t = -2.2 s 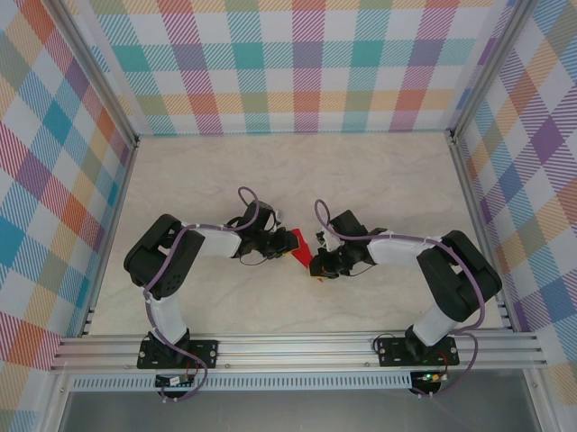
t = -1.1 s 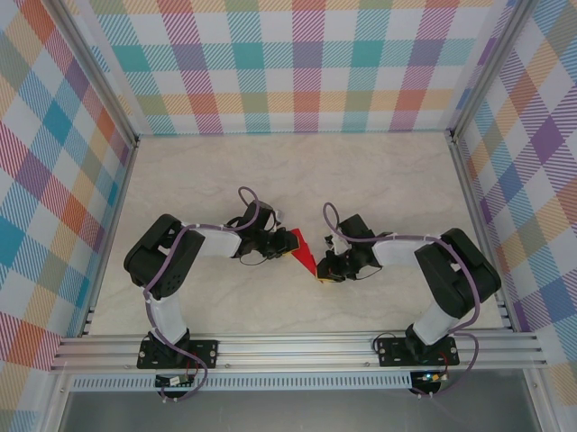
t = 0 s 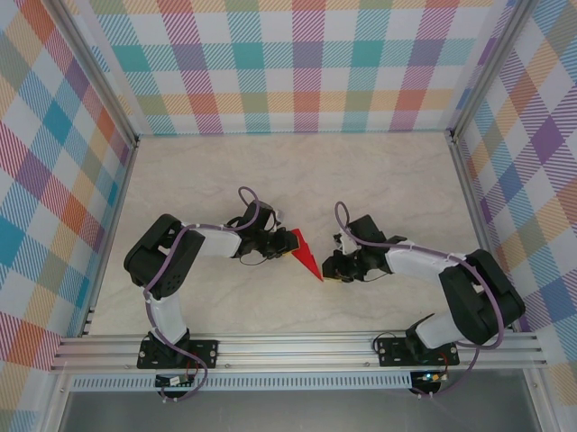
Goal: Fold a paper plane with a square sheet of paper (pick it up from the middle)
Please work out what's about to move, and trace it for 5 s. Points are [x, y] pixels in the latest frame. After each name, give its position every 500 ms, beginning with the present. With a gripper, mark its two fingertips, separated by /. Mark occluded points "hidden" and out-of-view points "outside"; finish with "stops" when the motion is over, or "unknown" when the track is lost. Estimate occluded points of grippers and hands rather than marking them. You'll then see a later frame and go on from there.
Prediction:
left gripper: [296, 249]/[295, 246] [296, 249]/[295, 246] [296, 249]/[295, 246] [296, 249]/[295, 246] [296, 249]/[295, 246] [297, 248]/[296, 244] [299, 245]/[298, 241] [304, 247]/[303, 244] [302, 247]/[302, 244] [292, 240]/[292, 236] [285, 232]/[285, 228]
right gripper: [324, 277]/[325, 274] [305, 258]/[306, 255] [304, 260]/[305, 257] [304, 262]/[305, 258] stops

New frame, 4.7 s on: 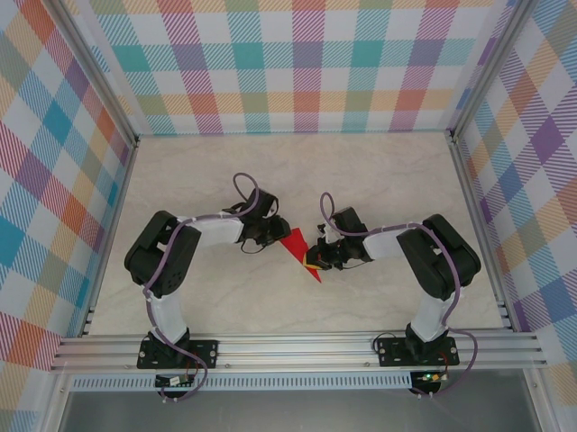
left gripper: [287, 236]/[287, 232] [283, 229]/[283, 225] [285, 229]/[285, 225] [291, 234]/[291, 230] [296, 238]/[296, 235] stops
right gripper: [305, 265]/[306, 261] [303, 265]/[304, 262] [302, 265]/[303, 261] [301, 264]/[301, 260] [299, 263]/[300, 260] [300, 267]/[301, 263] [302, 274]/[303, 270] [307, 280]/[308, 276] [311, 284]/[312, 280] [312, 283]/[313, 279] [305, 274]/[306, 270]

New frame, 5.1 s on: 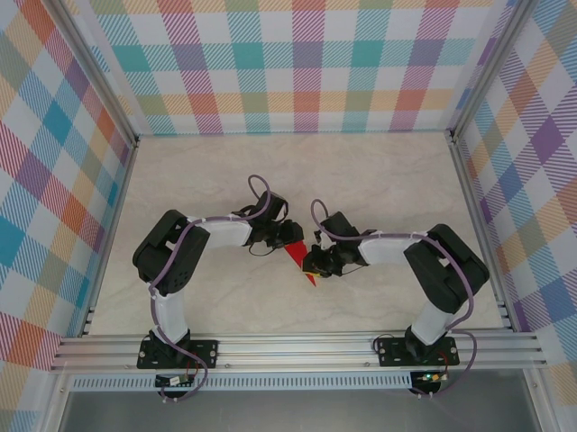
left gripper: [298, 240]/[298, 237] [298, 240]/[298, 237] [298, 240]/[298, 237] [298, 240]/[298, 237] [298, 240]/[298, 237] [298, 240]/[298, 237] [298, 240]/[298, 237] [284, 232]/[284, 229] [278, 227]/[278, 224] [284, 235]/[284, 231] [287, 242]/[287, 239]
right gripper: [304, 272]/[305, 268] [306, 276]/[307, 272] [307, 280]/[308, 277] [309, 284]/[310, 281] [307, 280]/[307, 276] [304, 275]/[305, 271] [301, 270]/[302, 266] [301, 270]/[302, 266] [300, 269]/[300, 266] [297, 270]/[298, 267] [310, 269]/[308, 263]

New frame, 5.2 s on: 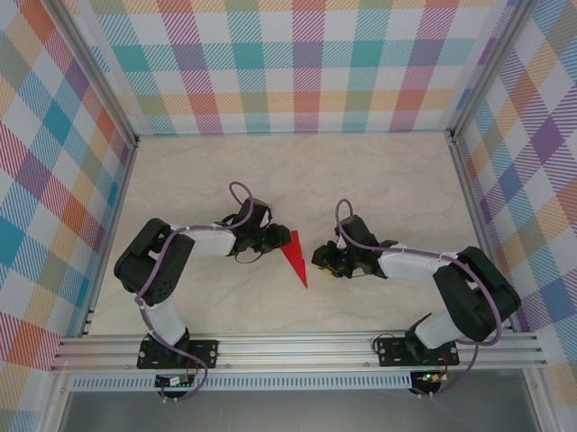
left gripper: [287, 243]/[287, 239] [284, 231]/[284, 228] [285, 240]/[286, 237] [286, 248]/[289, 246] [285, 252]/[288, 251] [282, 255]/[285, 253] [280, 257]/[283, 255] [280, 257]/[283, 255] [280, 257]/[283, 255] [279, 257]/[281, 255] [273, 257]/[276, 255]
right gripper: [318, 268]/[315, 260] [325, 272]/[317, 264] [324, 272]/[316, 264] [324, 272]/[315, 264] [319, 270]/[310, 263] [312, 268]/[301, 261] [305, 266]/[294, 260] [302, 267]/[292, 262] [298, 268]/[293, 264] [295, 266]/[292, 264] [298, 264]/[297, 261]

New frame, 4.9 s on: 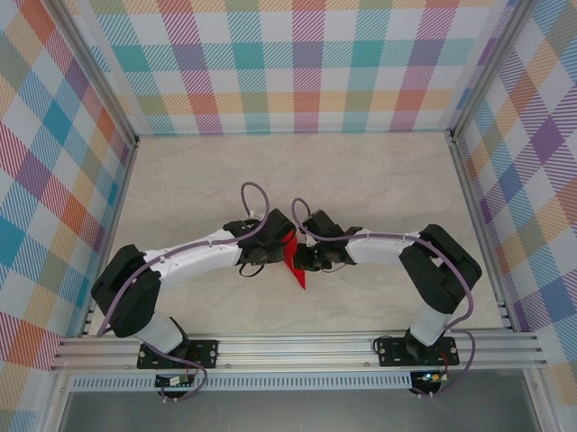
red folded paper plane: [295, 254] [301, 240] [302, 246] [302, 250] [300, 251] [298, 246] [298, 243] stops
left gripper: [275, 257]/[278, 255] [264, 257]/[267, 255] [264, 257]/[267, 255] [268, 251]/[270, 249] [273, 246]/[274, 243] [262, 247]/[263, 245] [255, 249]/[256, 246] stops
right gripper: [298, 266]/[296, 264] [302, 253]/[300, 251] [304, 257]/[301, 256] [305, 261]/[302, 260] [303, 263]/[301, 262] [301, 257]/[298, 257] [300, 254]/[297, 254] [300, 254]/[297, 254] [301, 254]/[296, 254] [307, 253]/[294, 253] [314, 248]/[295, 247]

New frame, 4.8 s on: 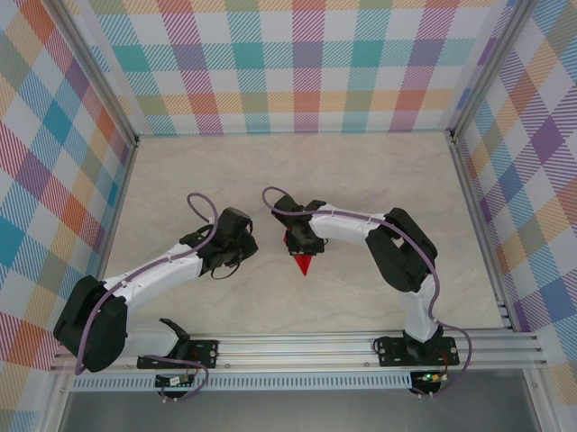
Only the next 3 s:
left gripper: [252, 250]/[253, 247] [252, 250]/[253, 247] [251, 248]/[252, 246] [243, 242]/[243, 239] [223, 242]/[223, 239] [217, 240]/[217, 237] [211, 236]/[211, 233]
right gripper: [311, 253]/[293, 253] [317, 239]/[298, 239] [345, 239]/[329, 236] [393, 239]/[378, 238] [389, 235]/[380, 233] [382, 227]/[379, 218] [381, 228]/[381, 217]

